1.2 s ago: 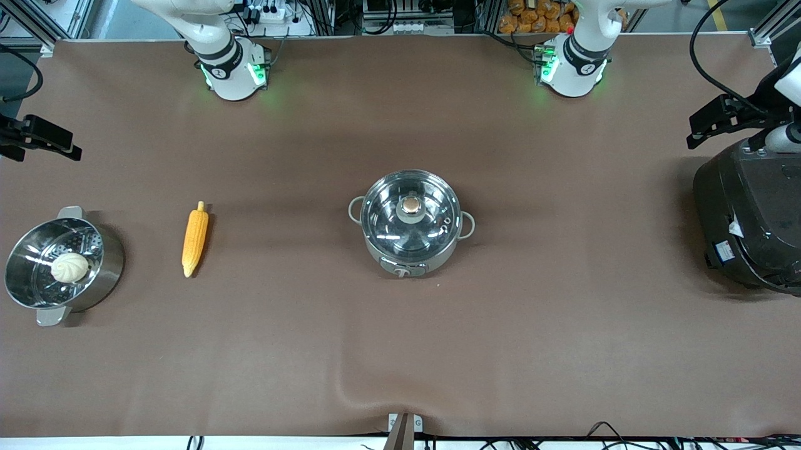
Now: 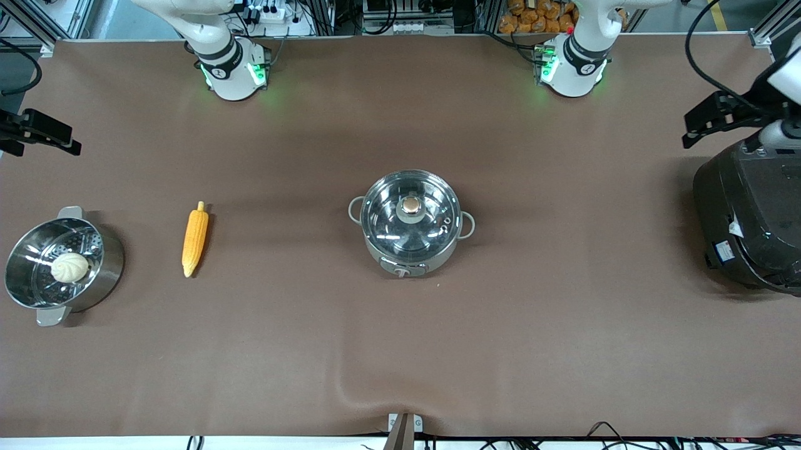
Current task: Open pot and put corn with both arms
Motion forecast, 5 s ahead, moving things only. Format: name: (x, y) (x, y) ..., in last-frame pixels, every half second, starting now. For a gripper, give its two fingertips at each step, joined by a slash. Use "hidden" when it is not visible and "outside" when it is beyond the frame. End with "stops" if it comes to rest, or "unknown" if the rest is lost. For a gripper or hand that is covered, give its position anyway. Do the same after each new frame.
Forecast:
yellow corn cob: (195, 240) (195, 240) (195, 240) (195, 240) (195, 240) (195, 240) (195, 240) (177, 245) (191, 242) (230, 233) (312, 215)
glass pot lid: (411, 212) (411, 212) (411, 212) (411, 212) (411, 212) (411, 212) (411, 212) (411, 212) (410, 213) (418, 213) (473, 221)
robot's left gripper: (686, 145)/(744, 147) (610, 158)/(666, 164) (539, 188)/(590, 191) (439, 210)/(483, 210) (406, 205)/(447, 206) (392, 200)/(430, 201) (389, 200)/(426, 202) (392, 202)/(426, 204) (400, 206)/(420, 206) (401, 199)/(422, 198) (458, 213)/(481, 205)
robot's right gripper: (26, 152)/(78, 151) (35, 162)/(86, 161) (77, 195)/(122, 193) (123, 215)/(162, 214) (165, 216)/(199, 215) (178, 226)/(209, 225) (186, 232)/(203, 232) (173, 234)/(185, 234) (167, 234)/(180, 233) (225, 222)/(240, 222) (306, 198)/(320, 197)

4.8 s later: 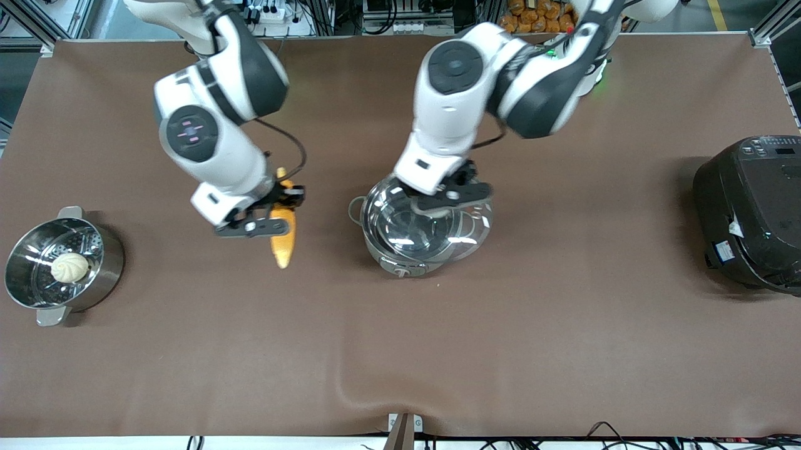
yellow corn cob: (283, 220) (364, 206) (395, 211) (413, 215) stops
glass pot lid: (434, 211) (542, 240) (577, 248) (592, 258) (579, 271) (566, 284) stops
robot's left gripper: (423, 200)/(445, 196) (532, 231)/(554, 221) (592, 235)/(616, 229) (580, 263)/(600, 259) (562, 282)/(580, 278) (551, 284)/(584, 277) (582, 283)/(622, 274) (639, 206)/(685, 198) (639, 146)/(693, 147) (652, 149)/(708, 155) (668, 154)/(723, 158)
robot's right gripper: (278, 207)/(293, 206) (359, 191)/(373, 190) (409, 194)/(422, 193) (396, 205)/(420, 206) (350, 217)/(389, 218) (221, 227)/(265, 229) (114, 197)/(163, 202) (75, 184)/(123, 184) (49, 179)/(100, 179) stops

